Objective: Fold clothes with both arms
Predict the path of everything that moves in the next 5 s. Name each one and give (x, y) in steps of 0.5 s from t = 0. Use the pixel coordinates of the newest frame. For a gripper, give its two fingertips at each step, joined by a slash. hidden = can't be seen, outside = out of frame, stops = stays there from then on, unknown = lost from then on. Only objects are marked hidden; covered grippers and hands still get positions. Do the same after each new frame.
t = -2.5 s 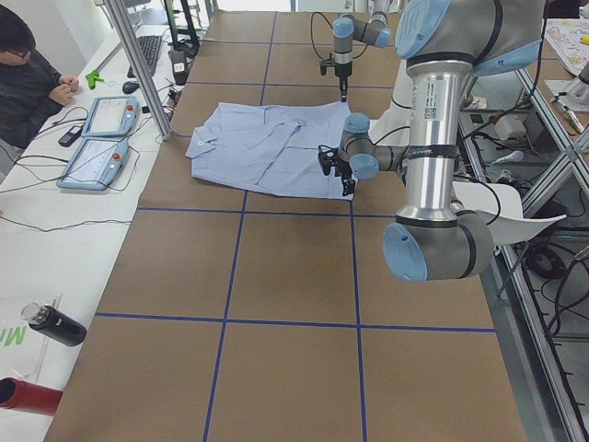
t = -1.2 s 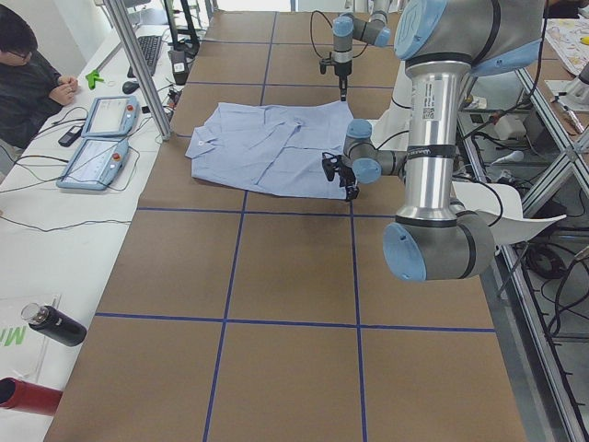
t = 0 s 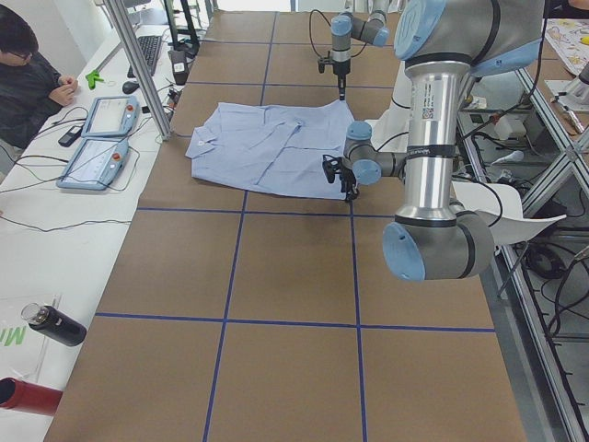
robot's left gripper: (347, 201)/(343, 192) (348, 199)/(344, 190) (349, 199)/(346, 191) (348, 196)/(347, 192) (348, 189)/(348, 189) (352, 176)/(352, 176) (364, 159)/(364, 159) (363, 157)/(363, 157) (336, 153)/(336, 153) (319, 155)/(319, 155) (312, 160)/(312, 159)
robot's right gripper: (342, 101)/(342, 101) (342, 101)/(342, 101) (342, 101)/(342, 101) (342, 101)/(342, 101) (341, 99)/(341, 99) (340, 92)/(340, 92) (347, 86)/(347, 86) (343, 84)/(343, 83) (324, 86)/(324, 86) (313, 88)/(313, 88) (302, 82)/(302, 82)

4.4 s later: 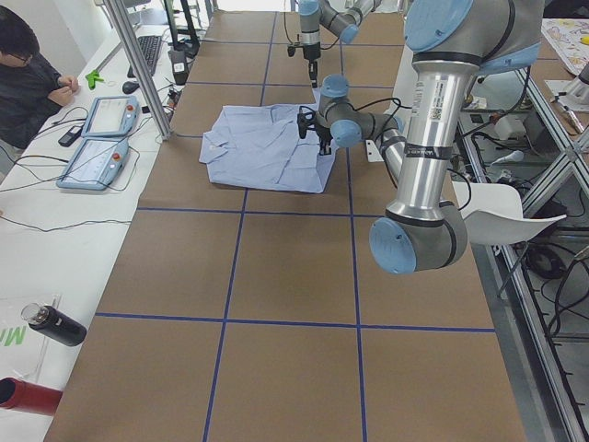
light blue shirt: (271, 146) (267, 146) (264, 146) (261, 145) (257, 145) (255, 144) (253, 143) stops
robot's left gripper: (321, 155)/(321, 154) (313, 159)/(313, 159) (304, 163)/(304, 162) (288, 160)/(288, 160) (268, 159)/(268, 159) (252, 161)/(252, 161) (243, 164)/(243, 164) (238, 162)/(238, 162) (231, 167)/(231, 167) (227, 175)/(227, 175) (224, 170)/(224, 169)
robot's right gripper: (314, 88)/(314, 88) (304, 83)/(304, 83) (294, 79)/(294, 79) (284, 78)/(284, 78) (271, 78)/(271, 78) (263, 74)/(263, 74) (253, 77)/(253, 77) (245, 81)/(245, 81) (240, 79)/(240, 79) (238, 80)/(238, 80) (238, 83)/(238, 83)

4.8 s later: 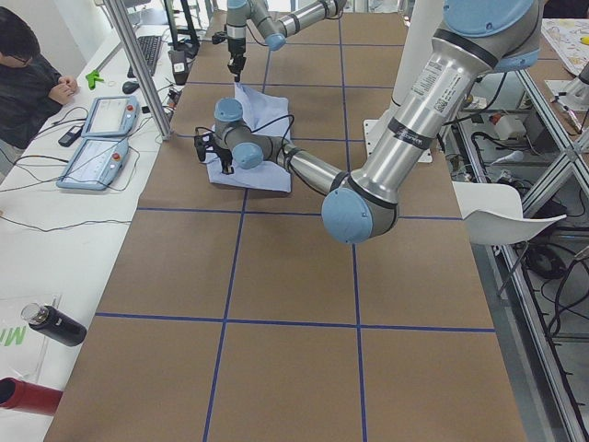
robot's left gripper: (225, 172)/(225, 172) (222, 170)/(222, 170) (218, 173)/(218, 172) (214, 175)/(214, 175) (212, 177)/(212, 177) (212, 174)/(212, 174) (213, 179)/(210, 170) (216, 177)/(209, 156) (217, 173)/(210, 153) (218, 169)/(211, 149) (218, 168)/(211, 147)
robot's right gripper: (238, 83)/(238, 83) (237, 84)/(237, 84) (235, 84)/(235, 84) (234, 85)/(234, 85) (233, 85)/(233, 85) (232, 86)/(232, 86) (230, 87)/(234, 84) (235, 83)/(244, 77) (259, 92)/(265, 85) (275, 102)/(280, 94) (279, 105)/(283, 98)

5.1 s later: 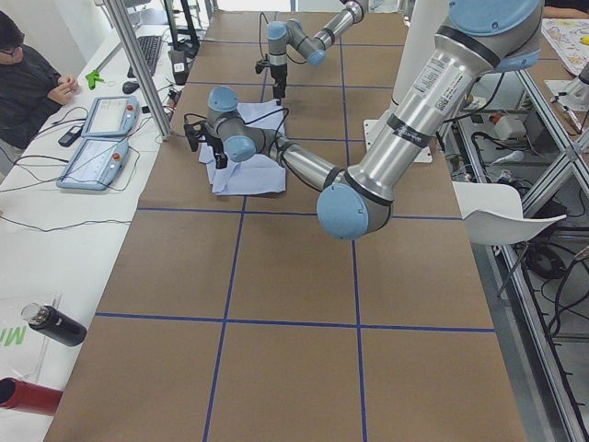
light blue shirt: (246, 149) (246, 149) (254, 142) (268, 130) (287, 122) (308, 116) (328, 110) stops
robot's left gripper: (218, 168)/(211, 147) (219, 168)/(212, 147) (219, 168)/(212, 147) (221, 164)/(213, 143) (224, 160)/(216, 138) (230, 161)/(223, 140) (248, 158)/(242, 138) (294, 147)/(286, 128) (310, 148)/(301, 133) (308, 152)/(300, 138) (309, 153)/(301, 141)
robot's right gripper: (279, 106)/(283, 99) (278, 106)/(280, 102) (279, 103)/(279, 103) (294, 87)/(294, 87) (335, 69)/(335, 69) (371, 69)/(371, 69) (366, 72)/(368, 70) (325, 70)/(332, 66) (307, 67)/(313, 65) stops

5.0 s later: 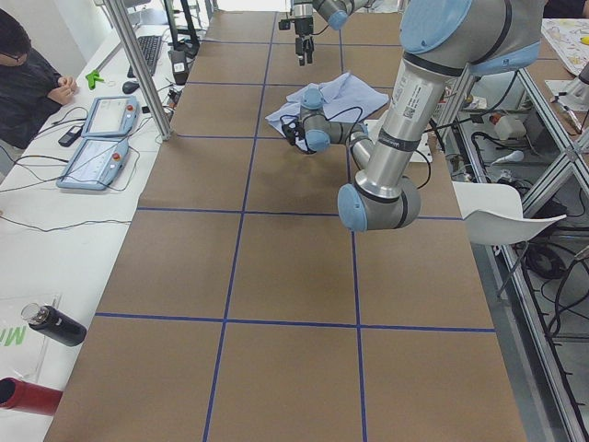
light blue shirt: (329, 110) (329, 110) (329, 110) (328, 111) (314, 118) (300, 125) (289, 128) (280, 130) (271, 132) stops
robot's left gripper: (309, 153)/(301, 141) (307, 150)/(303, 144) (306, 145)/(306, 145) (302, 146)/(302, 146) (280, 150)/(280, 150) (251, 150)/(250, 150) (226, 142)/(225, 142) (211, 136)/(211, 136) (207, 137)/(207, 137) (207, 137)/(207, 136) (211, 139)/(207, 125)
robot's right gripper: (303, 67)/(310, 65) (303, 67)/(310, 65) (303, 67)/(309, 65) (302, 67)/(309, 65) (300, 67)/(307, 65) (299, 67)/(306, 65) (297, 68)/(304, 65) (295, 69)/(302, 67) (293, 70)/(300, 68) (294, 71)/(300, 69) (293, 79)/(297, 75)

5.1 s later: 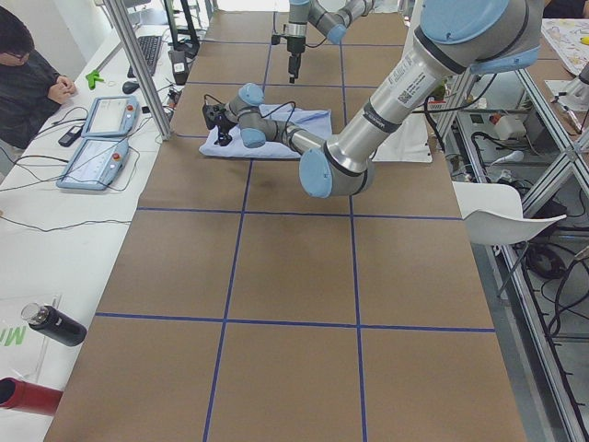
robot's left gripper: (214, 142)/(208, 124) (230, 156)/(225, 135) (234, 160)/(229, 139) (235, 159)/(230, 138) (236, 158)/(231, 136) (238, 155)/(233, 134) (239, 154)/(234, 133) (240, 153)/(235, 132) (242, 150)/(236, 128) (242, 146)/(237, 124) (243, 142)/(238, 119)
robot's right gripper: (293, 82)/(296, 78) (285, 99)/(286, 91) (273, 115)/(272, 103) (269, 125)/(268, 112) (270, 128)/(269, 114) (271, 125)/(269, 110) (272, 115)/(269, 101) (275, 108)/(271, 94) (273, 103)/(269, 89) (268, 103)/(265, 91) (260, 114)/(256, 101)

